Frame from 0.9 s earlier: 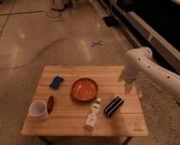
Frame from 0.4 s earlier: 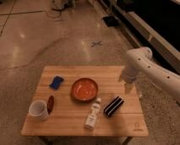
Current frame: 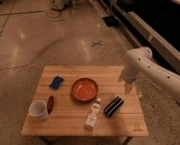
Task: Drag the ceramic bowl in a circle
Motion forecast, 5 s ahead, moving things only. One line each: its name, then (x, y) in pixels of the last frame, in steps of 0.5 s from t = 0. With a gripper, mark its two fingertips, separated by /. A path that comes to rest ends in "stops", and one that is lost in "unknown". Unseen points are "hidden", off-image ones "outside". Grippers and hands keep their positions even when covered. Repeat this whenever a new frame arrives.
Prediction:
orange ceramic bowl: (84, 90) (84, 90) (84, 90) (84, 90) (84, 90) (84, 90) (84, 90) (84, 89) (88, 83) (95, 84) (96, 91)
robot's right gripper: (124, 93)/(116, 81) (124, 93)/(116, 81) (124, 93)/(116, 81) (120, 93)/(111, 80) (107, 92)/(97, 81) (100, 94)/(89, 85) (99, 97)/(88, 89) (95, 94)/(91, 92) (97, 89)/(96, 89) (104, 88)/(103, 88) (106, 95)/(105, 95)

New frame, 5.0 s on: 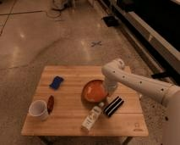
orange ceramic bowl: (96, 91) (84, 98) (72, 98) (71, 89) (82, 82) (93, 79) (98, 87) (93, 96) (81, 100) (75, 95) (77, 86)
white plastic bottle: (92, 118) (93, 118) (93, 118) (93, 118) (93, 118) (93, 118) (93, 118) (92, 120) (92, 122) stops
robot's right gripper: (106, 95)/(105, 95) (95, 101)/(94, 101) (82, 99)/(81, 99) (81, 88)/(80, 88) (91, 81)/(90, 81) (105, 80)/(104, 80) (110, 92)/(109, 91) (105, 98)/(104, 98) (93, 101)/(92, 101) (85, 94)/(84, 94) (89, 85)/(84, 85)

